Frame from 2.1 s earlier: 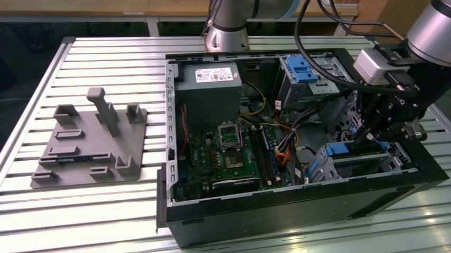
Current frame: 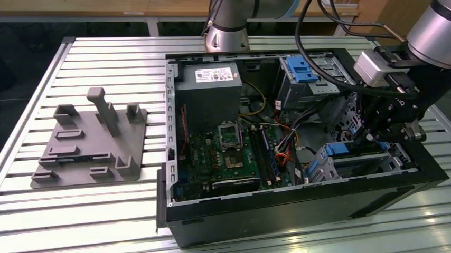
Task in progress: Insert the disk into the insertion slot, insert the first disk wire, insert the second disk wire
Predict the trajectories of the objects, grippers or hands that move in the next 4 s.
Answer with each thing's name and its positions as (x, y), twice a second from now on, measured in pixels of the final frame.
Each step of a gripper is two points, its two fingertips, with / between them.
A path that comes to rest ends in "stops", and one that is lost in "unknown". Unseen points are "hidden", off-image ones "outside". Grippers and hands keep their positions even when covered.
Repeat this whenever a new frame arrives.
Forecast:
gripper: (359, 141)/(360, 143) (359, 141)/(360, 143) (359, 141)/(360, 143) (358, 142)/(360, 144) (358, 142)/(360, 144) (361, 132)/(368, 142) (367, 123)/(375, 135) (368, 117)/(376, 129) (370, 122)/(372, 124)

